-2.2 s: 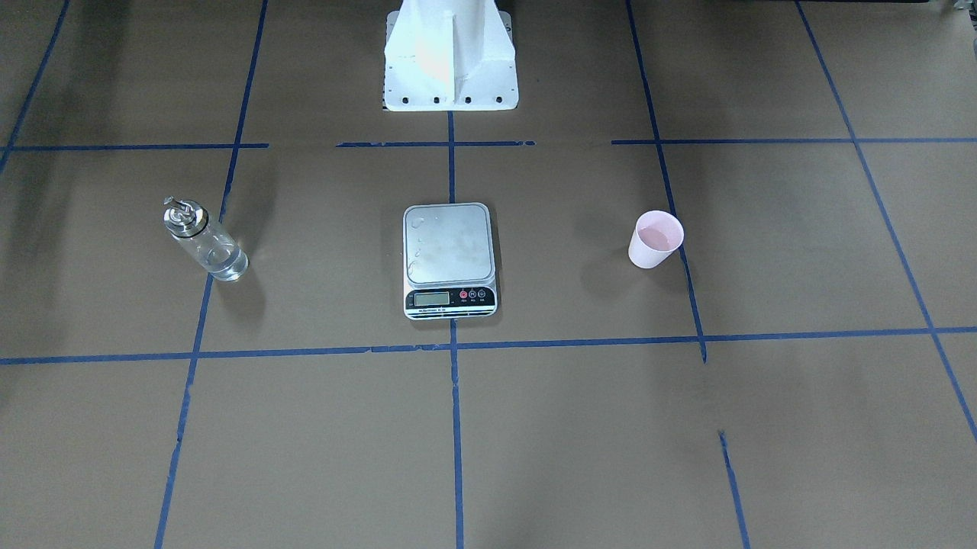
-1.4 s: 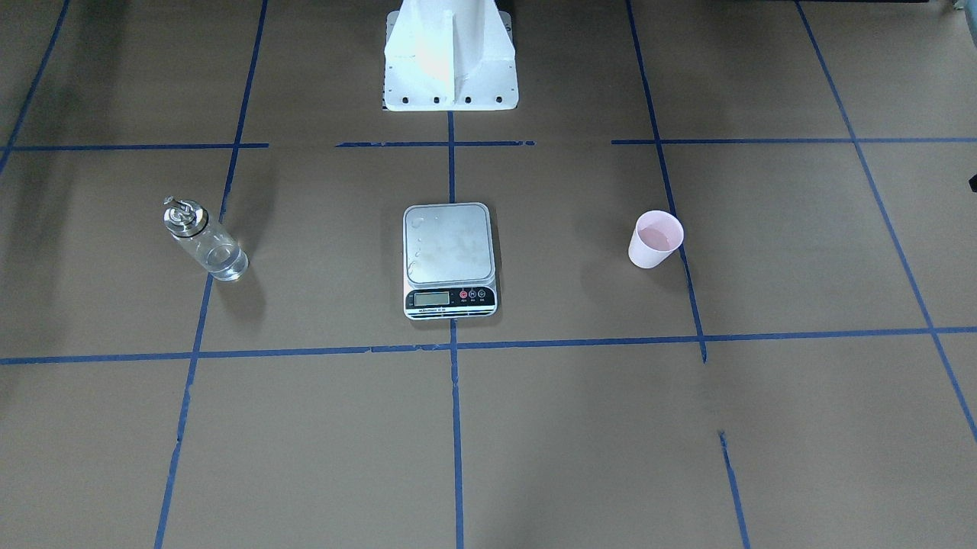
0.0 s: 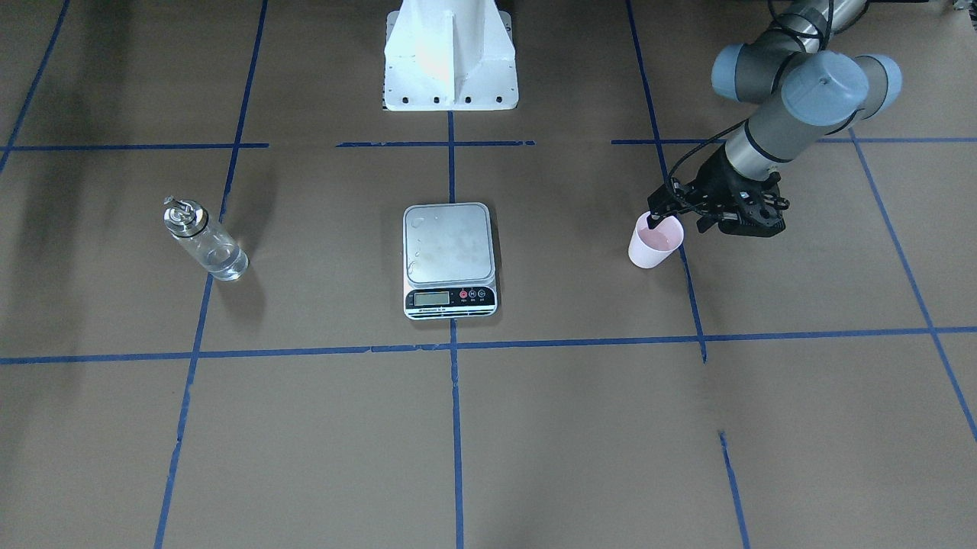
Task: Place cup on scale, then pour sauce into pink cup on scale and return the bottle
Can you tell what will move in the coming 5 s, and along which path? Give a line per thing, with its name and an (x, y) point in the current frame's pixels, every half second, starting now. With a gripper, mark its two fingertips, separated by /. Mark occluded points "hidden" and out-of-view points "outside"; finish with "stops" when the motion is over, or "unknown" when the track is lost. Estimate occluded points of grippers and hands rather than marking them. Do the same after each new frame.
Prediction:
pink cup: (655, 239) (650, 239) (645, 238) (566, 236) (474, 233) (463, 233) (452, 232) stops
robot's left gripper: (697, 229)/(651, 225) (697, 233)/(654, 231) (673, 237)/(665, 236) (594, 237)/(592, 238) (493, 225)/(491, 225) (476, 220)/(474, 221) (474, 222)/(467, 223) (491, 202)/(455, 204) (534, 184)/(496, 184) (542, 187)/(504, 188) (542, 186)/(503, 187)
robot's right gripper: outside outside outside (2, 257)/outside (33, 249)/outside (43, 245)/outside (43, 245)/outside (61, 241)/(15, 271) (134, 229)/(92, 257) (195, 198)/(151, 224) (217, 211)/(168, 230)

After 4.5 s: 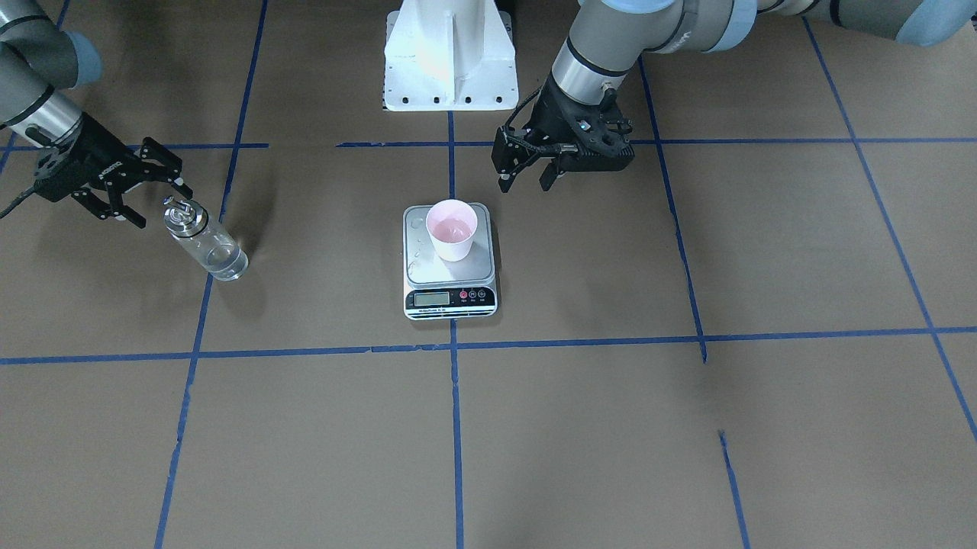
robot's left gripper: (542, 187)/(504, 188) (542, 186)/(503, 187) (542, 185)/(502, 186) (543, 185)/(503, 186) (543, 186)/(503, 187) (542, 186)/(502, 186) (543, 187)/(503, 187) (549, 192)/(508, 192) (564, 200)/(524, 199) stops
robot's right gripper: (190, 198)/(147, 225) (216, 210)/(167, 229) (228, 217)/(177, 229) (235, 217)/(181, 227) (239, 222)/(183, 230) (239, 227)/(183, 234) (241, 234)/(184, 241) (241, 241)/(184, 247) (237, 249)/(180, 254) (248, 258)/(191, 262) (244, 266)/(198, 269)

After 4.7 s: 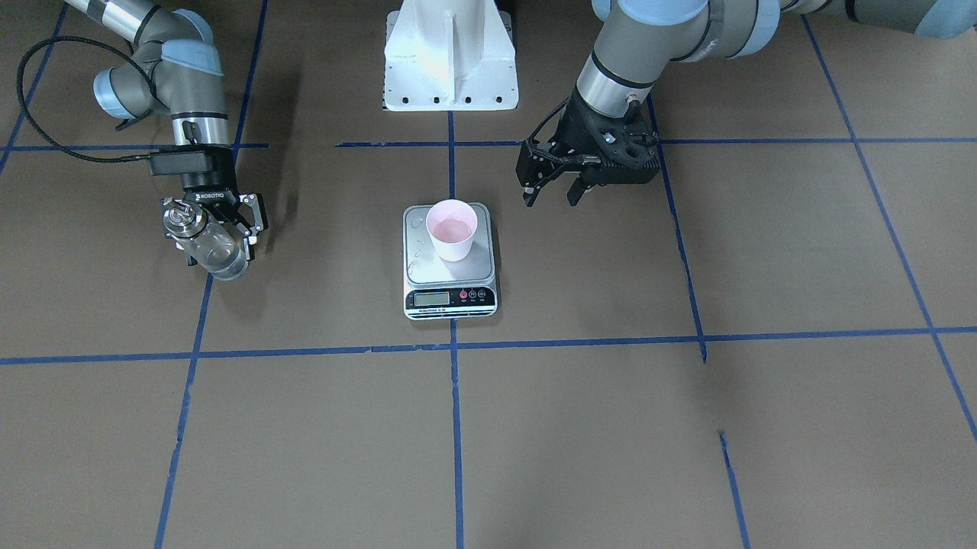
clear glass bottle with metal spout: (208, 241) (216, 233) (225, 225) (265, 221) (321, 220) (350, 219) stops
robot's left gripper: (569, 202)/(528, 202) (575, 204)/(535, 204) (637, 214)/(596, 211) (746, 223)/(703, 219) (798, 221)/(755, 216) (838, 225)/(791, 217) (862, 223)/(814, 215) stops
robot's right gripper: (249, 262)/(195, 266) (242, 267)/(202, 271) (250, 258)/(210, 263) (293, 255)/(250, 258) (344, 254)/(300, 251) (367, 247)/(323, 242) (372, 253)/(332, 250) (362, 257)/(327, 252) (351, 256)/(321, 252) (341, 252)/(319, 247) (336, 248)/(319, 242)

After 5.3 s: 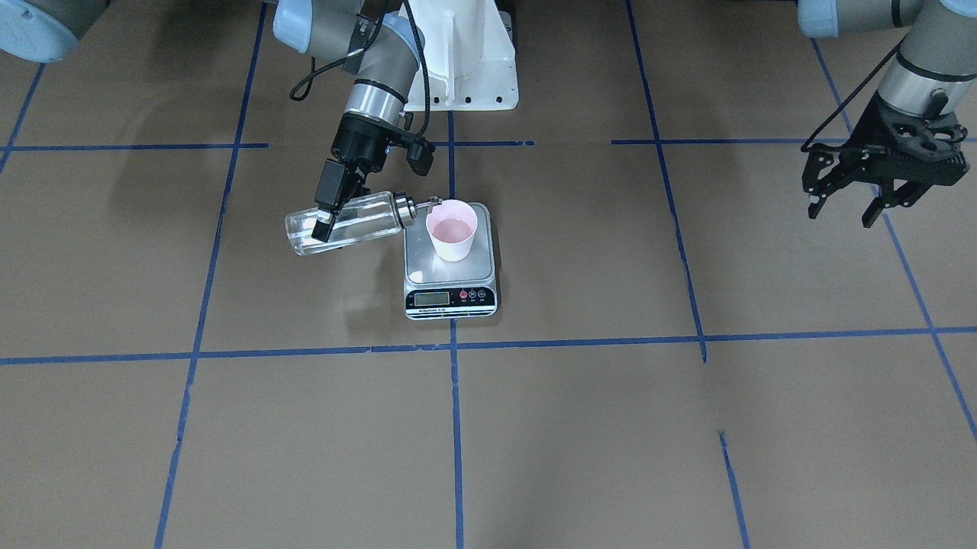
clear glass bottle with metal spout: (354, 223) (352, 224) (349, 225) (347, 225) (346, 224) (344, 223) (342, 221) (341, 219) (339, 217) (339, 210) (339, 204)
robot's right gripper: (333, 248)/(319, 243) (325, 251)/(318, 246) (321, 253)/(316, 246) (318, 254)/(316, 245) (314, 253)/(315, 244) (311, 252)/(316, 243) (310, 250)/(316, 240) (306, 248)/(309, 237) (313, 249)/(302, 237) (339, 242)/(315, 231) (359, 240)/(320, 237)

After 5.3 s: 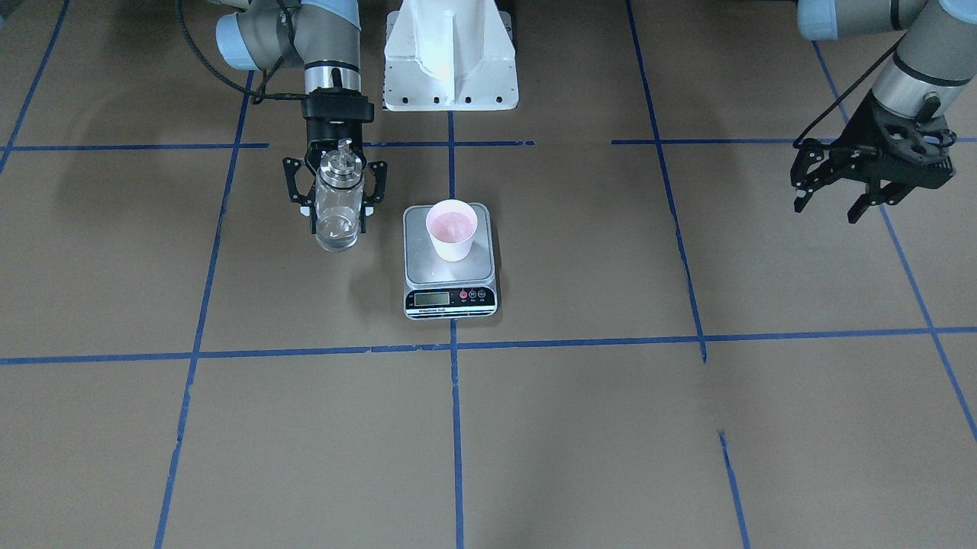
clear glass bottle with metal spout: (339, 200) (274, 204) (241, 214) (212, 225) (195, 233) (200, 236) stops
robot's left gripper: (848, 219)/(798, 209) (847, 221)/(797, 210) (855, 221)/(806, 210) (879, 226)/(830, 212) (883, 231)/(835, 219) (884, 230)/(836, 218) (884, 230)/(836, 218) (884, 230)/(835, 218) (884, 232)/(836, 220) (884, 234)/(836, 223) (883, 242)/(835, 230)
robot's right gripper: (360, 236)/(317, 236) (314, 235)/(272, 239) (246, 245)/(205, 248) (231, 257)/(192, 260) (227, 263)/(188, 265) (229, 265)/(189, 268) (240, 261)/(186, 265) (251, 250)/(196, 254) (249, 231)/(194, 236) (213, 203)/(156, 211) (165, 206)/(107, 217)

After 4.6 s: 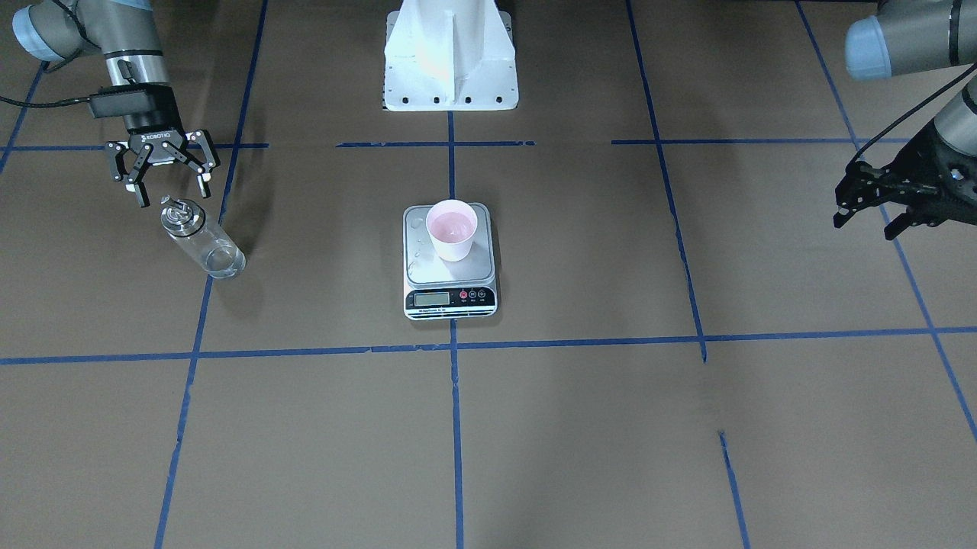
robot's left gripper: (885, 235)/(837, 223) (882, 246)/(834, 235) (891, 263)/(844, 250) outside/(932, 257) outside outside outside outside outside outside outside
robot's right gripper: (207, 201)/(150, 209) (149, 212)/(90, 224) (34, 247)/outside outside outside outside outside outside outside outside outside

